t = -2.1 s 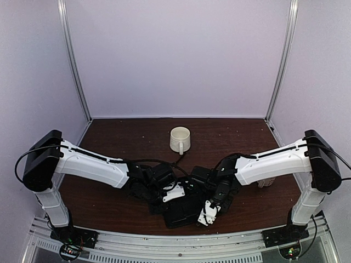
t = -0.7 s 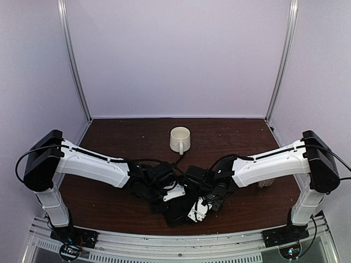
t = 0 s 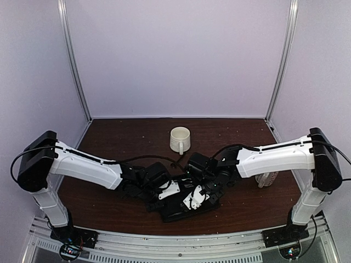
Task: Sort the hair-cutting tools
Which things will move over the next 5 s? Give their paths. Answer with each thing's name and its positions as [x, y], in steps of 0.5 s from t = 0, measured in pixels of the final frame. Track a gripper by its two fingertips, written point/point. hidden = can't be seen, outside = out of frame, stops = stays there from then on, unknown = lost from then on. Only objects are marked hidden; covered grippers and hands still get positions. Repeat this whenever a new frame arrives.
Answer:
black hair clip: [178, 161] [178, 161] [178, 161] [178, 161] [178, 161] [178, 161] [178, 161] [178, 161] [171, 158] [160, 181] [155, 204]
left gripper: [161, 209]/[165, 205] [150, 195]/[155, 190] [151, 166]/[158, 159] [171, 158]/[179, 150] [177, 161]/[185, 154] [177, 162]/[184, 156] [176, 164]/[181, 159] [175, 165]/[178, 163] [164, 164]/[167, 162] [153, 186]/[156, 184] [149, 207]/[151, 204]
right gripper: [182, 206]/[185, 210] [182, 188]/[184, 194] [190, 151]/[191, 157] [194, 140]/[195, 146] [194, 141]/[195, 147] [195, 142]/[196, 148] [195, 142]/[196, 148] [194, 143]/[195, 149] [194, 146]/[195, 152] [194, 176]/[196, 182] [194, 204]/[197, 210]

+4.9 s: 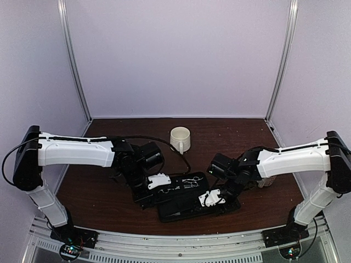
black hair clip: [155, 203] [158, 209] [165, 207] [169, 206] [170, 205] [169, 205] [171, 204] [168, 207] [162, 207] stops
left gripper: [149, 207]/[151, 204] [152, 211]/[154, 209] [160, 208]/[162, 205] [164, 208]/[166, 205] [165, 207]/[167, 204] [164, 206]/[166, 204] [166, 206]/[168, 203] [163, 209]/[165, 206] [156, 210]/[158, 208] [153, 211]/[155, 208] [153, 213]/[156, 210]

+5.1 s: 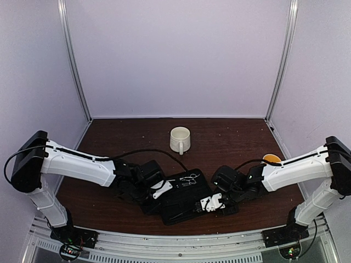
black zippered tool case: [184, 197] [183, 196] [182, 194] [182, 194] [182, 194] [182, 194] [181, 194] [177, 194] stops
black hair clip: [161, 208] [162, 207] [162, 205] [162, 205] [162, 204] [162, 205] [160, 205] [158, 203] [150, 211] [155, 206] [162, 202]
left gripper: [154, 213]/[156, 210] [155, 213]/[158, 210] [156, 210]/[159, 207] [155, 210]/[158, 206] [155, 208]/[158, 205] [156, 208]/[158, 205] [152, 209]/[154, 207] [149, 206]/[152, 204] [139, 213]/[142, 210] [143, 209]/[146, 206] [149, 206]/[151, 203]
right gripper: [194, 205]/[195, 212] [193, 205]/[194, 211] [191, 204]/[192, 210] [191, 204]/[192, 210] [190, 204]/[192, 210] [190, 204]/[192, 210] [189, 204]/[191, 210] [187, 203]/[188, 209] stops

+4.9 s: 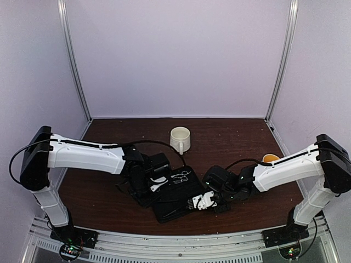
black hair clip: [162, 202] [160, 204] [159, 205] [164, 202] [166, 201] [165, 201] [166, 199] [168, 197] [170, 196] [170, 195] [170, 191]
left gripper: [149, 205]/[151, 203] [149, 207]/[151, 204] [148, 209]/[150, 206] [154, 207]/[156, 204] [157, 206]/[159, 203] [156, 206]/[158, 203] [157, 204]/[159, 202] [162, 202]/[165, 199] [166, 200]/[169, 197] [165, 199]/[169, 196] [161, 192]/[166, 188]

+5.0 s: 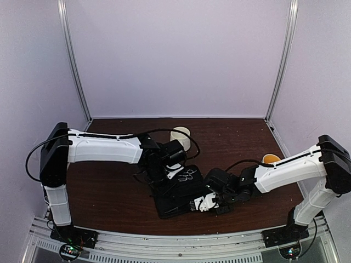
black zippered tool case: [179, 191] [183, 192] [183, 192] [183, 192] [183, 192] [183, 192] [183, 192] [183, 192] [183, 190] [185, 197] [186, 200]
black hair clip: [169, 191] [183, 198] [183, 198] [183, 198] [183, 198] [183, 198] [183, 198] [183, 198] [183, 198] hidden hidden
left gripper: [162, 193]/[167, 190] [153, 172]/[161, 165] [149, 154]/[157, 146] [151, 160]/[158, 155] [153, 166]/[158, 163] [154, 172]/[159, 171] [154, 176]/[159, 174] [155, 176]/[160, 174] [160, 172]/[163, 170] [167, 187]/[171, 184] [172, 197]/[176, 194]
right gripper: [188, 204]/[189, 210] [190, 182]/[192, 189] [191, 148]/[193, 155] [191, 165]/[193, 172] [191, 182]/[193, 189] [191, 197]/[193, 204] [189, 199]/[191, 205] [188, 199]/[190, 205] [189, 198]/[191, 204] [195, 191]/[197, 198] [191, 188]/[194, 195]

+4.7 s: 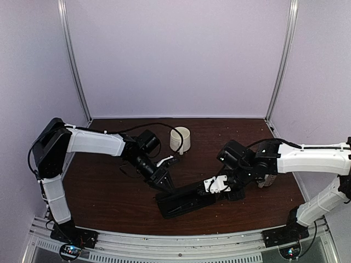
left gripper: [171, 193]/[175, 191] [172, 200]/[176, 197] [167, 190]/[170, 187] [165, 187]/[169, 185] [169, 190]/[174, 188] [162, 190]/[167, 187] [146, 193]/[151, 190] [145, 202]/[151, 198] [147, 204]/[153, 200] [148, 203]/[152, 199] [149, 199]/[153, 196]
right gripper: [197, 188]/[200, 195] [186, 188]/[188, 195] [182, 191]/[184, 197] [179, 190]/[181, 196] [179, 184]/[182, 191] [179, 185]/[181, 191] [174, 190]/[176, 196] [173, 189]/[176, 195] [173, 188]/[175, 194] [172, 186]/[175, 192] [168, 186]/[171, 193]

